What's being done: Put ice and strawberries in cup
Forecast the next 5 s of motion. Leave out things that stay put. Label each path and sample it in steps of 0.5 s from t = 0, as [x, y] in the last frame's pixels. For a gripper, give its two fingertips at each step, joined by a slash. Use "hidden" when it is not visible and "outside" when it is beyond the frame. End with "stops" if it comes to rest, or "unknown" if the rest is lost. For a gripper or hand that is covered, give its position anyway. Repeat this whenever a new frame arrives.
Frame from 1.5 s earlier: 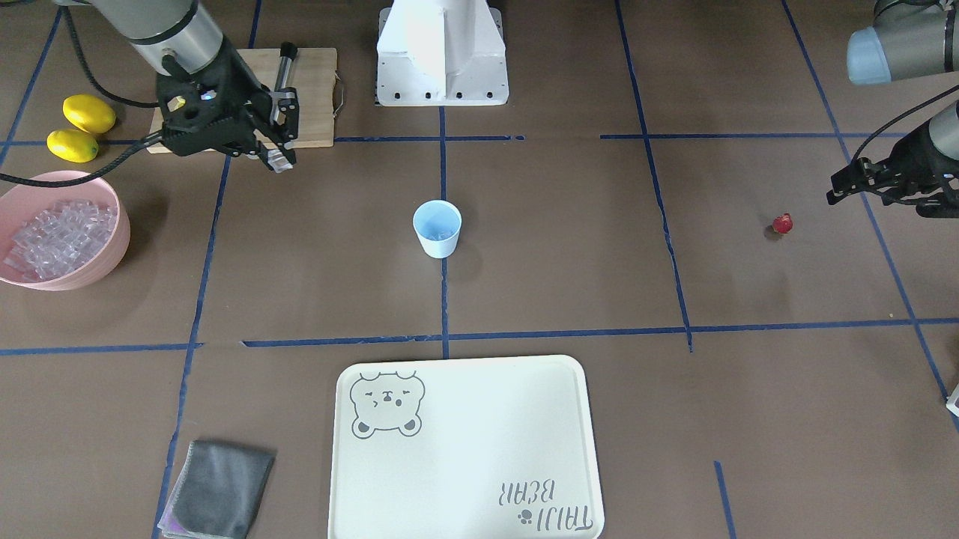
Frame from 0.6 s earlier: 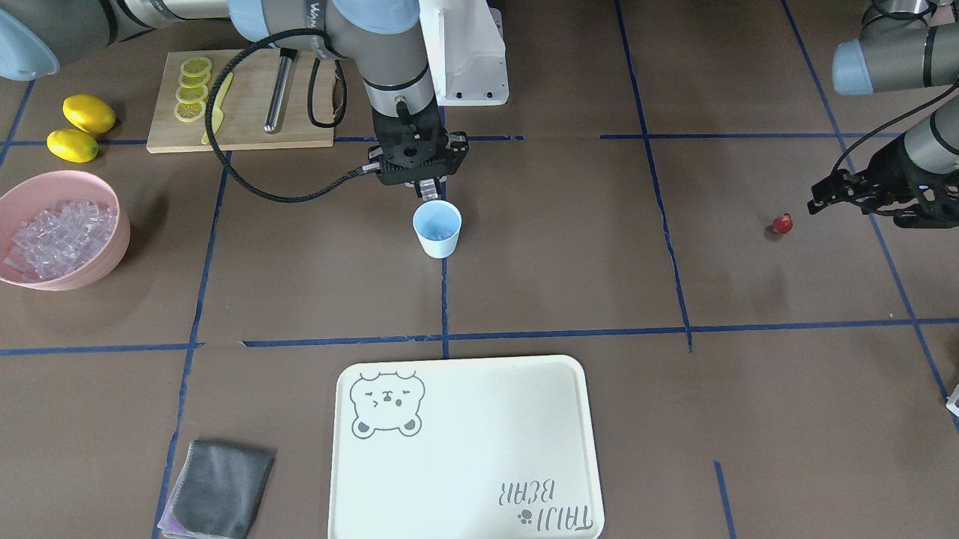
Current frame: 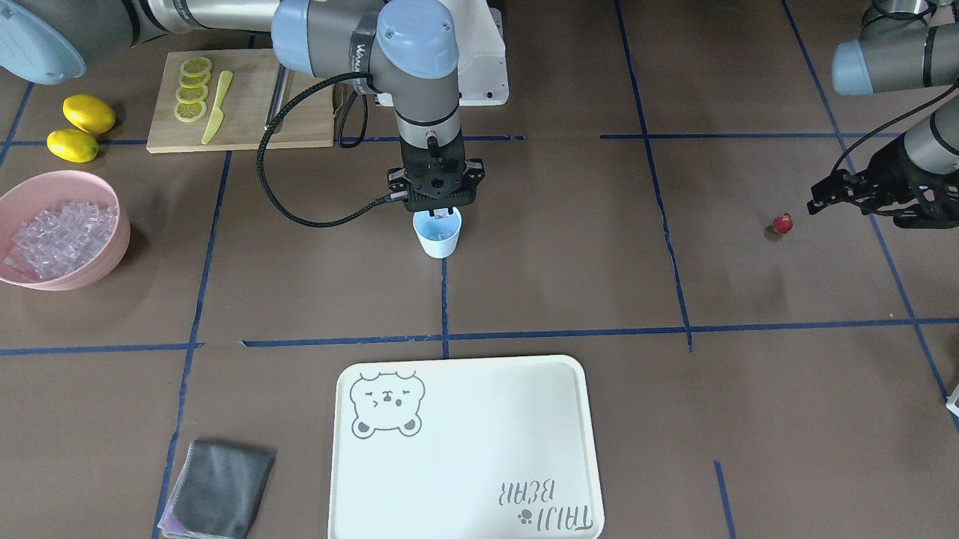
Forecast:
robot's left gripper: [860, 210]/[811, 210] [860, 210]/[811, 210] [861, 210]/[811, 210] [860, 210]/[811, 209] [859, 210]/[810, 210] [844, 228]/[797, 229] [823, 233]/[778, 234] [822, 229]/[777, 230] [813, 219]/[768, 219] [807, 215]/[765, 214] [805, 216]/[764, 215]
robot's right gripper: [450, 211]/[435, 213] [448, 216]/[434, 217] [453, 214]/[431, 217] [459, 212]/[425, 217] [468, 204]/[413, 213] [464, 205]/[404, 214] [453, 206]/[393, 214] [408, 207]/[347, 215] [347, 218]/[281, 229] [304, 232]/[235, 245] [294, 236]/[225, 248]

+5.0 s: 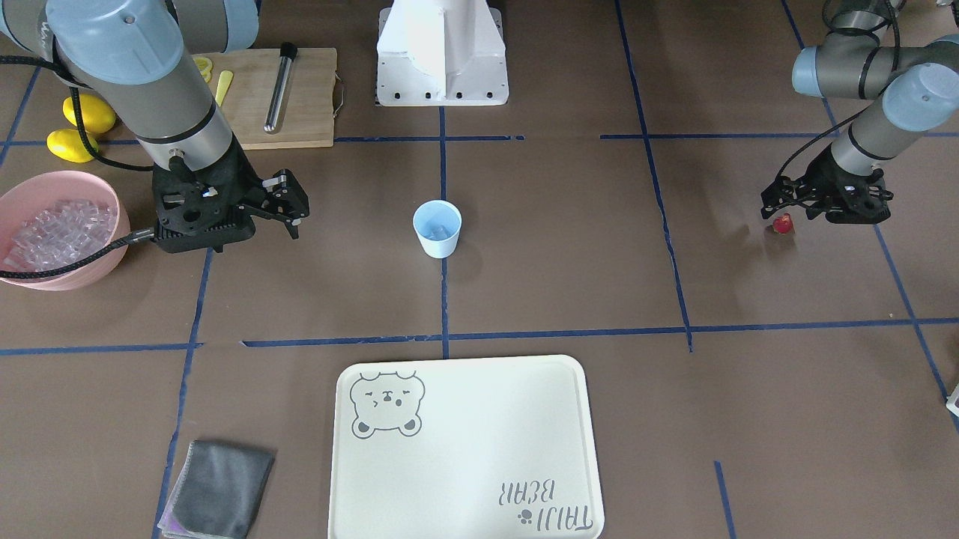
red strawberry: [781, 225] [781, 225] [781, 225] [782, 225] [784, 226] [771, 223] [747, 219] [670, 211] [565, 202] [495, 199] [468, 203]
robot's left gripper: [806, 216]/[764, 215] [803, 218]/[763, 217] [799, 219]/[766, 219] [791, 222]/[775, 222] [790, 223]/[775, 222] [790, 219]/[776, 219] [769, 209]/[752, 209] [651, 212]/[635, 214] [539, 201]/[522, 203] [492, 189]/[474, 190] [457, 200]/[439, 202]
robot's right gripper: [294, 236]/[225, 248] [291, 236]/[222, 249] [290, 236]/[221, 248] [288, 235]/[219, 247] [288, 235]/[219, 247] [286, 233]/[217, 246] [239, 244]/[166, 259] [75, 271]/outside outside outside outside

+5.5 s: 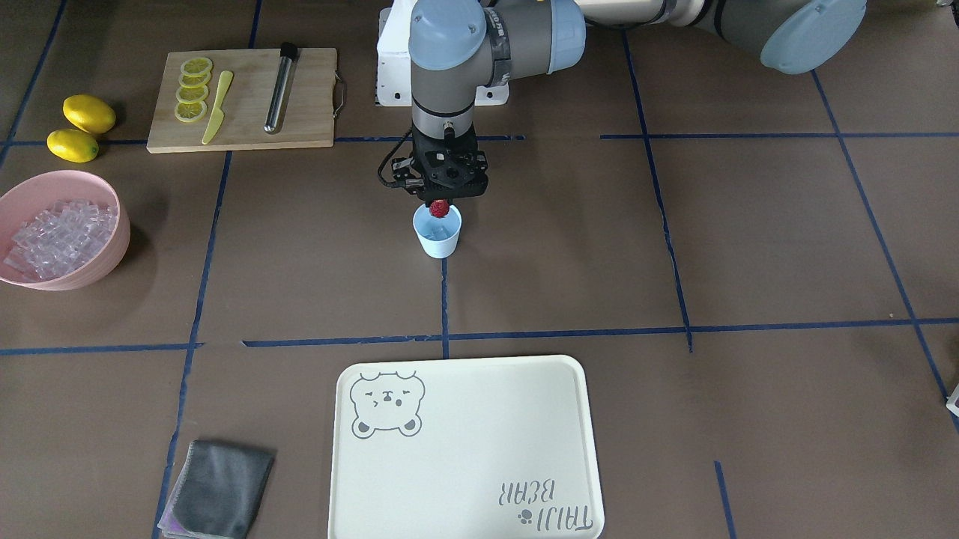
red strawberry: [439, 207] [440, 214] [441, 222] stops
robot's left gripper: [445, 203]/[428, 204] [445, 203]/[426, 205] [460, 197]/[408, 203] [480, 208]/[424, 214] [585, 218]/[525, 223] [747, 221]/[681, 223] [914, 212]/[845, 209] outside/[942, 208] outside/[952, 224] outside outside

